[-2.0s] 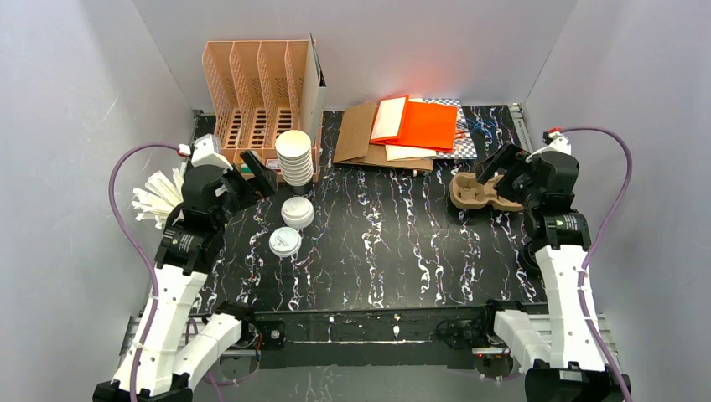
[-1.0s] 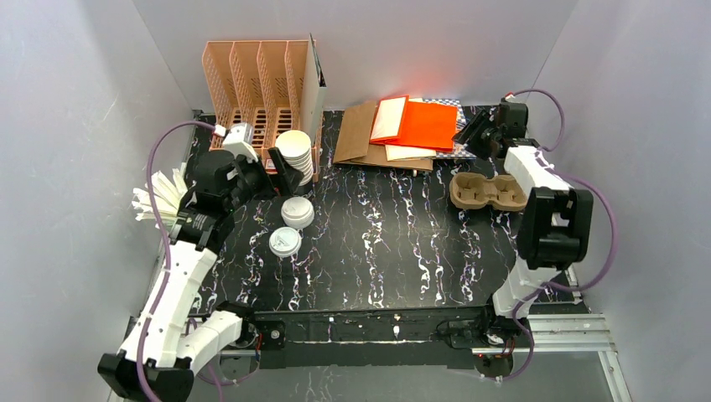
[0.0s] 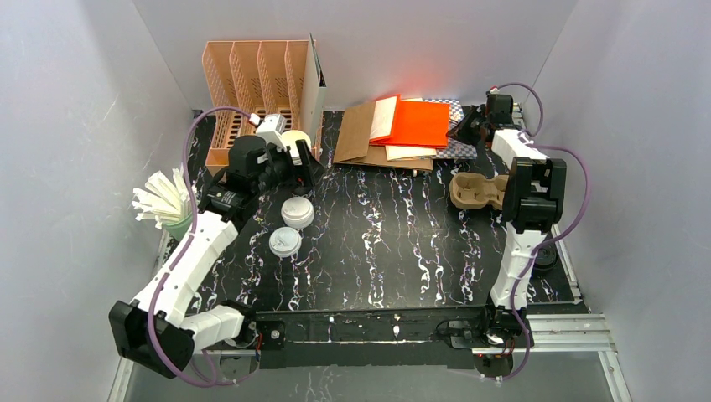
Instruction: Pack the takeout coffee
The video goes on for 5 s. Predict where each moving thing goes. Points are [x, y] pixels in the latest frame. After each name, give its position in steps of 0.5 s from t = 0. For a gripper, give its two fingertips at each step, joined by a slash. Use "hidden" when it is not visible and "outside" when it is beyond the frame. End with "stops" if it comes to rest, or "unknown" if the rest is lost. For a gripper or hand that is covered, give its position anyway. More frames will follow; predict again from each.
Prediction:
orange paper bag: [410, 121] [419, 138] [422, 155] [419, 172] [418, 183] [418, 183] [416, 181] [416, 180] [425, 178] [434, 175] [443, 173]
robot's left gripper: [299, 167]/[324, 170] [327, 164]/[353, 168] [368, 169]/[396, 181] [375, 175]/[400, 188] [373, 174]/[393, 186] [370, 174]/[388, 184] [369, 173]/[386, 183] [357, 171]/[382, 183] [374, 165]/[401, 177] [381, 180]/[399, 188] [364, 196]/[378, 198]
robot's right gripper: [449, 134]/[449, 134] [452, 130]/[452, 130] [453, 169]/[453, 169] [452, 179]/[458, 182] [448, 185]/[458, 190] [446, 187]/[454, 192] [442, 188]/[442, 188] [444, 177]/[444, 177] [447, 176]/[447, 176] [454, 172]/[454, 172] [462, 163]/[462, 163]

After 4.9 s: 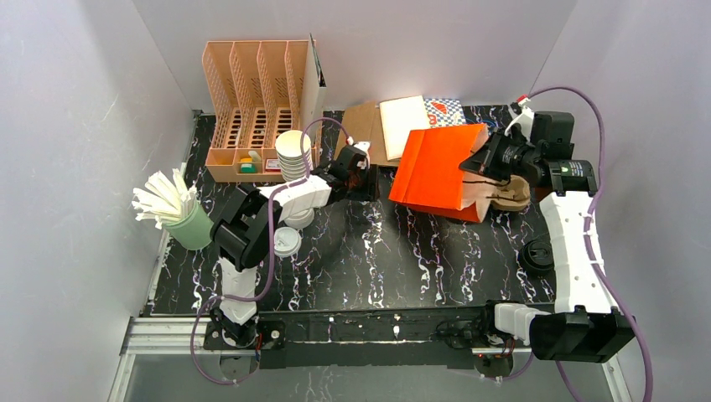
orange paper bag: [442, 173] [445, 175] [445, 174] [444, 194] [434, 212] [431, 214] [431, 212] [432, 213] [430, 209] [424, 208] [423, 207]
robot's left gripper: [365, 194]/[378, 197] [364, 189]/[382, 193] [381, 189]/[405, 199] [369, 192]/[394, 201] [359, 202]/[384, 211] [366, 204]/[389, 209] [393, 200]/[419, 212] [406, 190]/[439, 208] [390, 193]/[401, 197] [372, 189]/[402, 202] [387, 186]/[425, 202]
robot's right gripper: [461, 165]/[461, 165] [463, 165]/[463, 165] [458, 165]/[458, 165] [456, 177]/[456, 177] [395, 184]/[425, 185] [395, 167]/[421, 166] [445, 148]/[467, 148] [456, 166]/[479, 167] [442, 179]/[465, 180] [446, 181]/[446, 181] [436, 175]/[436, 175]

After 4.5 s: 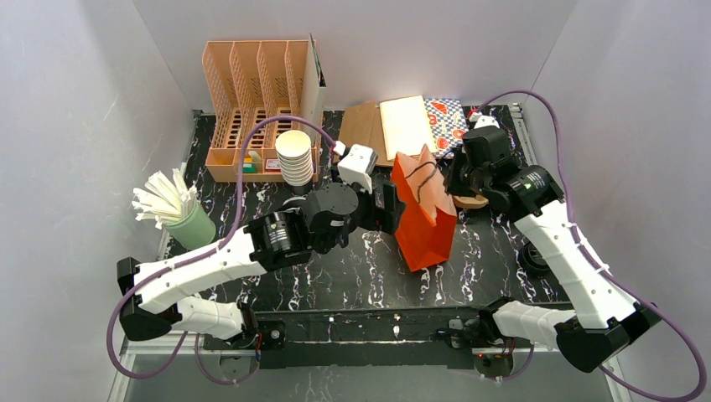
orange paper bag: [423, 208] [423, 207] [422, 206] [414, 207] [393, 212] [372, 216] [366, 204] [377, 194] [387, 187] [388, 183] [384, 180]
robot's left gripper: [372, 189]/[404, 203] [386, 186]/[425, 201] [353, 171]/[388, 177] [369, 178]/[374, 179] [367, 175]/[369, 176] [360, 182]/[362, 183] [353, 172]/[354, 172] [360, 155]/[362, 156] [375, 143]/[376, 143] [378, 148]/[379, 149] [380, 133]/[383, 135]
robot's right gripper: [446, 181]/[446, 181] [436, 175]/[436, 175] [447, 175]/[447, 175] [442, 180]/[454, 183] [423, 163]/[456, 166] [449, 145]/[482, 155] [481, 176]/[510, 189] [480, 188]/[501, 195] [482, 186]/[498, 192] [480, 182]/[493, 187] [473, 187]/[487, 193]

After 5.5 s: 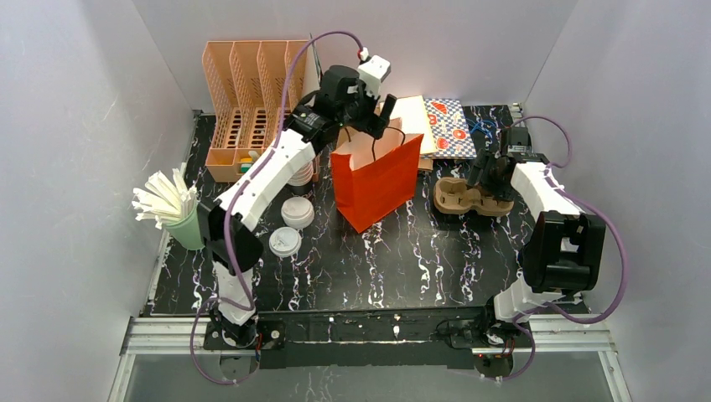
orange paper bag: [374, 177] [326, 187] [328, 203] [343, 234] [357, 264] [357, 264] [357, 264] [357, 264] [349, 257] [381, 190] [393, 180]
robot's left gripper: [361, 104]/[386, 122] [351, 101]/[376, 117] [370, 114]/[389, 125] [383, 112]/[388, 115] [336, 178]/[353, 188] [307, 221]/[323, 227] [301, 227]/[310, 230] [299, 227]/[308, 230] [298, 226]/[308, 229] [299, 222]/[312, 225] [310, 223]/[324, 226]
robot's right gripper: [470, 188]/[494, 197] [468, 190]/[487, 197] [459, 174]/[476, 181] [404, 151]/[416, 151] [405, 196]/[422, 198] [413, 254]/[426, 259] [409, 265]/[418, 270] [401, 274]/[409, 279] [398, 261]/[398, 261] [396, 185]/[396, 185] [408, 169]/[408, 169]

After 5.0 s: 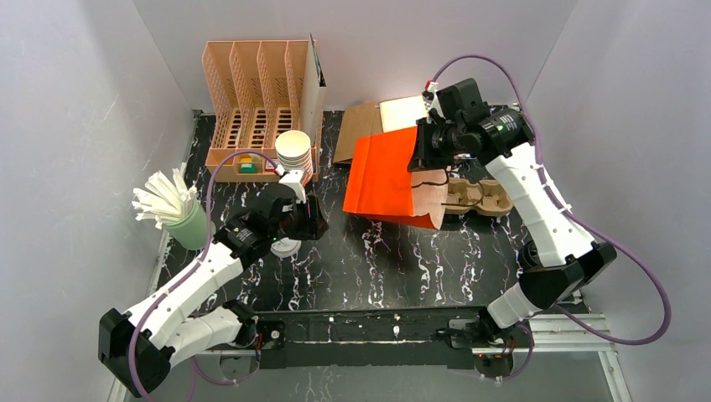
orange paper bag: [394, 180] [387, 181] [377, 183] [366, 183] [362, 177] [360, 173] [360, 173] [359, 172] [355, 166] [350, 166] [349, 167]
brown cardboard cup carrier: [473, 197] [473, 197] [473, 197] [473, 197] [473, 197] [473, 197] [473, 197] [473, 197] [473, 197] [471, 196] [458, 204]
robot's left gripper: [311, 223]/[325, 225] [316, 223]/[330, 225] [315, 226]/[329, 228] [311, 223]/[327, 226] [318, 225]/[336, 229] [350, 248]/[368, 256] [345, 234]/[376, 241] [344, 219]/[369, 222] [331, 208]/[358, 213] [328, 206]/[359, 212] [339, 223]/[364, 228]
robot's right gripper: [409, 168]/[409, 168] [396, 162]/[410, 162] [370, 160]/[386, 161] [342, 142]/[361, 143] [363, 121]/[387, 117] [414, 173]/[434, 174] [422, 208]/[441, 211] [433, 207]/[454, 212] [457, 189]/[479, 200] [461, 191]/[485, 200] [457, 197]/[471, 202]

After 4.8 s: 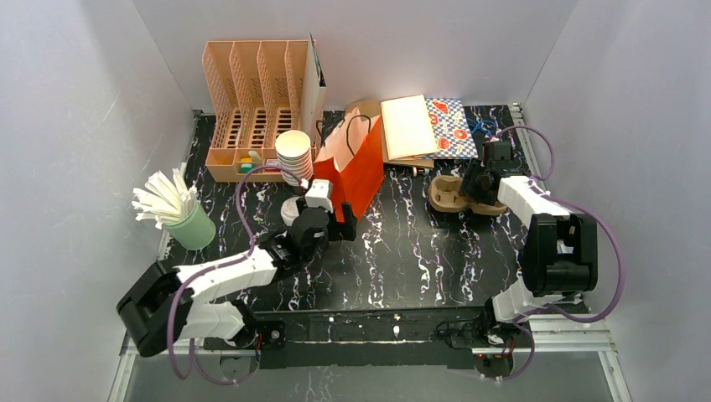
brown cardboard cup carrier: [468, 195] [445, 216] [423, 241] stops
robot's left gripper: [325, 212]/[355, 218] [361, 241]/[383, 247] [367, 254]/[381, 256] [371, 251]/[380, 250] [372, 251]/[381, 251] [374, 251]/[384, 251] [373, 251]/[388, 251] [373, 249]/[386, 249] [372, 246]/[383, 246] [371, 244]/[378, 244] [369, 244]/[377, 244]
robot's right gripper: [461, 193]/[477, 199] [438, 215]/[452, 218] [415, 237]/[436, 238] [415, 241]/[432, 241] [416, 241]/[431, 241] [415, 241]/[431, 241] [415, 241]/[431, 241] [415, 240]/[431, 240] [413, 238]/[432, 237] [396, 240]/[406, 238] [385, 248]/[394, 245]

